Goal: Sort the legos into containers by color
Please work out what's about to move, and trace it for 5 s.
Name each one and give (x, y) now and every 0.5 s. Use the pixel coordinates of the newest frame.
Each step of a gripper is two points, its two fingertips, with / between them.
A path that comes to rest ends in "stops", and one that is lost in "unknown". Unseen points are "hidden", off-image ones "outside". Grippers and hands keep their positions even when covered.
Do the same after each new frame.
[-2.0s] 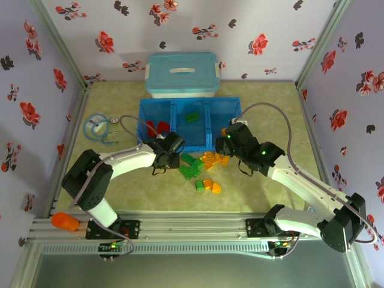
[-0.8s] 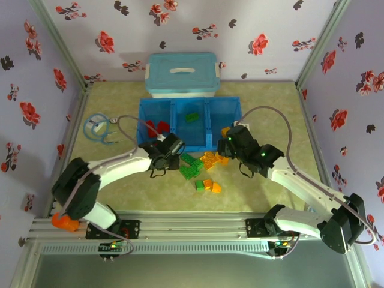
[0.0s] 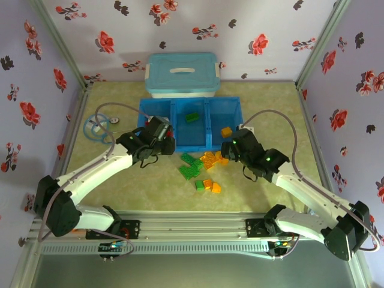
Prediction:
robot's left gripper: (165, 144)/(171, 144) (154, 137)/(160, 136) (145, 129)/(161, 127) (138, 143)/(155, 141) (134, 152)/(151, 149) (134, 154)/(150, 151) (134, 155)/(150, 152) (136, 158)/(152, 155) (152, 168)/(168, 169) (175, 177)/(190, 180) (191, 183)/(201, 185)
robot's right gripper: (227, 146)/(242, 147) (228, 147)/(243, 148) (223, 157)/(237, 157) (203, 170)/(217, 166) (191, 161)/(203, 158) (194, 164)/(204, 161) (196, 163)/(201, 161) (192, 143)/(198, 141) (190, 126)/(205, 122) (203, 134)/(219, 131) (210, 139)/(225, 136)

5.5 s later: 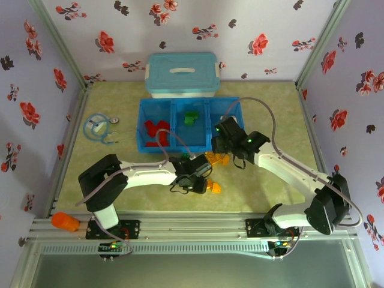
robot's left gripper: (196, 186)/(203, 188) (195, 185)/(199, 186) (190, 155)/(194, 156) (182, 122)/(196, 122) (176, 133)/(191, 134) (167, 145)/(182, 146) (163, 148)/(178, 149) (162, 149)/(176, 150) (162, 162)/(176, 164) (168, 173)/(182, 176) (187, 174)/(200, 179)
robot's right gripper: (218, 143)/(232, 141) (219, 143)/(233, 142) (222, 144)/(236, 143) (225, 149)/(241, 149) (220, 169)/(236, 167) (213, 188)/(227, 183) (214, 191)/(223, 187) (218, 182)/(224, 180) (228, 146)/(235, 145) (220, 126)/(237, 125) (224, 131)/(243, 131)

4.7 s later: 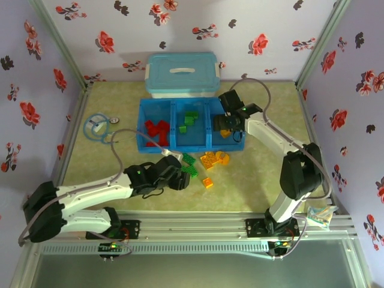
small orange brick: (208, 182) hidden hidden hidden hidden hidden (217, 137) (218, 139) stops
robot's left gripper: (173, 173)/(187, 177) (195, 176)/(207, 181) (204, 179)/(217, 187) (203, 180)/(214, 188) (207, 180)/(213, 184) (218, 140)/(223, 143) (216, 116)/(229, 120) (204, 122)/(220, 127) (187, 138)/(202, 143) (173, 151)/(187, 154) (167, 154)/(182, 157)
robot's right gripper: (219, 125)/(237, 125) (227, 135)/(245, 136) (234, 138)/(252, 139) (237, 142)/(254, 143) (240, 142)/(257, 144) (247, 152)/(263, 156) (248, 154)/(264, 158) (242, 159)/(258, 163) (228, 163)/(243, 164) (222, 158)/(236, 158) (217, 156)/(231, 156)

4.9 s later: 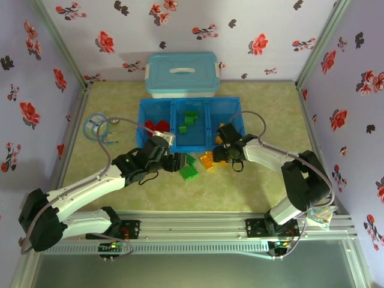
rounded orange brick: (224, 129) hidden (224, 129) (224, 129) hidden (215, 119) stops
orange arch brick: (222, 158) (221, 160) (229, 169) (230, 155) (227, 133) hidden (227, 137) hidden hidden hidden (228, 137)
long orange brick: (212, 158) (212, 158) (212, 158) (212, 158) (212, 158) (212, 158) (212, 158) (212, 158) (215, 159) (217, 161) (220, 162)
robot's left gripper: (168, 154)/(183, 157) (166, 155)/(181, 158) (166, 155)/(181, 158) (167, 157)/(181, 160) (167, 161)/(182, 164) (166, 162)/(180, 165) (167, 161)/(181, 164) (167, 162)/(181, 165) stops
robot's right gripper: (218, 157)/(232, 157) (217, 155)/(228, 155) (225, 163)/(234, 163) (227, 149)/(236, 149) (223, 124)/(233, 124) (218, 134)/(232, 134) (217, 153)/(229, 154) (213, 154)/(222, 156) (212, 156)/(219, 158) (215, 159)/(218, 160) (223, 163)/(227, 164)

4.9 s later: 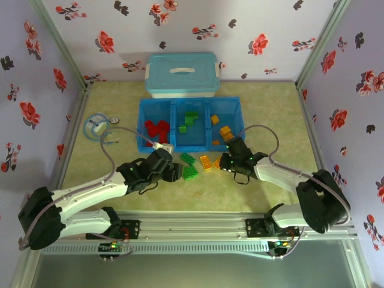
long orange brick: (220, 162) (219, 162) (219, 163) hidden hidden hidden (216, 129) stops
robot's right gripper: (223, 163)/(225, 163) (220, 162)/(232, 165) (215, 159)/(229, 161) (217, 163)/(226, 164) (220, 162)/(225, 163) (223, 133)/(228, 134) (214, 129)/(228, 130) (216, 152)/(229, 152) (202, 160)/(214, 159) (203, 165)/(209, 164) (207, 151)/(213, 149)

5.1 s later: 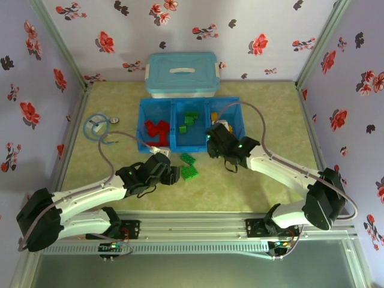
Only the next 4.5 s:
long green brick: (185, 173) (185, 173) (185, 173) (185, 173) (182, 173) (176, 174) (175, 174) (175, 175) (179, 161) (187, 140)
robot's left gripper: (163, 168)/(177, 170) (164, 170)/(178, 172) (164, 171)/(180, 173) (169, 172)/(183, 175) (172, 169)/(182, 170) (158, 166)/(171, 165) (165, 172)/(179, 169) (167, 174)/(174, 172) (177, 161)/(183, 160) (184, 126)/(191, 125)
robot's right gripper: (213, 145)/(219, 145) (223, 133)/(229, 133) (217, 132)/(231, 133) (223, 143)/(236, 144) (224, 145)/(237, 146) (223, 146)/(236, 147) (224, 146)/(237, 148) (227, 148)/(239, 151) (228, 151)/(240, 153) (228, 153)/(239, 155)

